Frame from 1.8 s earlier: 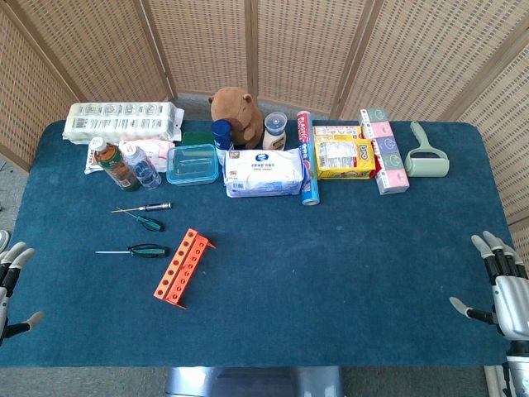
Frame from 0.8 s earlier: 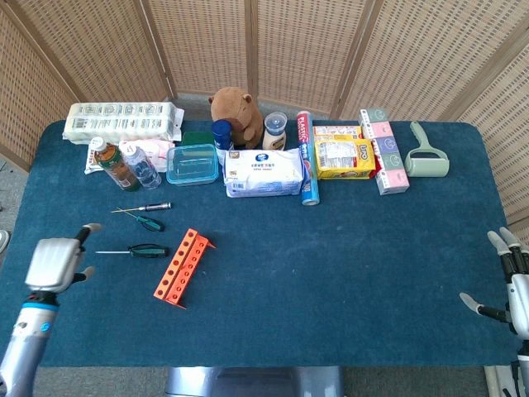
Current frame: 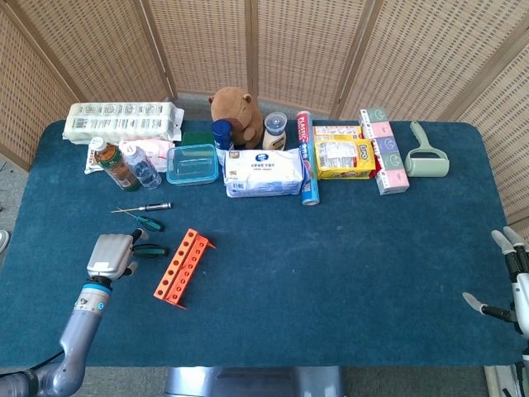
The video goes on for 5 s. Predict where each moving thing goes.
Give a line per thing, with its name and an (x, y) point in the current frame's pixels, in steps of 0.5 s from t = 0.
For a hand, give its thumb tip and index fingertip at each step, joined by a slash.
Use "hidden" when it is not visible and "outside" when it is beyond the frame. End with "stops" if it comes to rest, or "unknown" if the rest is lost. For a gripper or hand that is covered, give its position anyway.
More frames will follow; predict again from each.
large green and black screwdriver: (137, 251) (137, 251) (137, 251) (138, 251) (135, 248) (121, 242) (112, 250) (125, 272) (128, 295) (122, 289) (124, 285)
left robot hand: (136, 264)/(147, 236) (145, 264)/(155, 238) (151, 265)/(161, 241) (153, 262)/(162, 245) (148, 257)/(157, 243) (129, 250)/(138, 235) (113, 258)/(123, 241) (117, 281)/(128, 263) (116, 303)/(129, 285) (110, 297)/(123, 280) (112, 293)/(124, 276)

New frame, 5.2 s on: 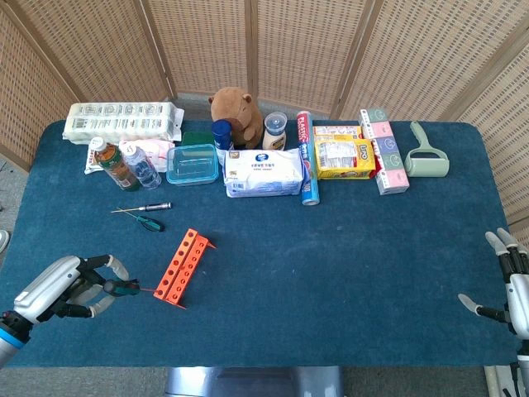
large green and black screwdriver: (126, 288) (133, 291) (135, 290) (136, 290) (135, 288) (133, 289) (133, 290) (135, 290) (137, 290) (140, 290) (143, 290)
left robot hand: (114, 296)/(126, 279) (122, 299)/(135, 282) (125, 299)/(138, 281) (126, 298)/(140, 281) (124, 297)/(137, 279) (123, 297)/(136, 280) (124, 299)/(137, 282) (125, 298)/(138, 282) (128, 298)/(140, 281) (130, 298)/(143, 281) (133, 296)/(144, 280)

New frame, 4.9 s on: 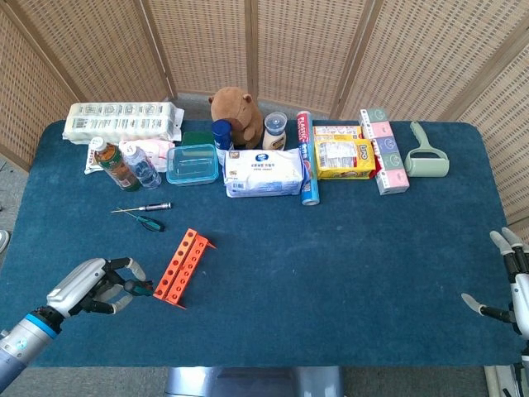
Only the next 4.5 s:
large green and black screwdriver: (143, 289) (145, 291) (152, 288) (150, 296) (148, 301) (148, 303) (148, 303) (149, 302) (153, 297) (155, 292)
left robot hand: (132, 296)/(144, 280) (134, 297)/(145, 281) (133, 292)/(151, 265) (131, 300)/(142, 237) (84, 300)/(83, 237) (65, 304)/(61, 242) (87, 311)/(91, 253) (129, 315)/(143, 261) (140, 306)/(157, 252) (136, 296)/(153, 240)

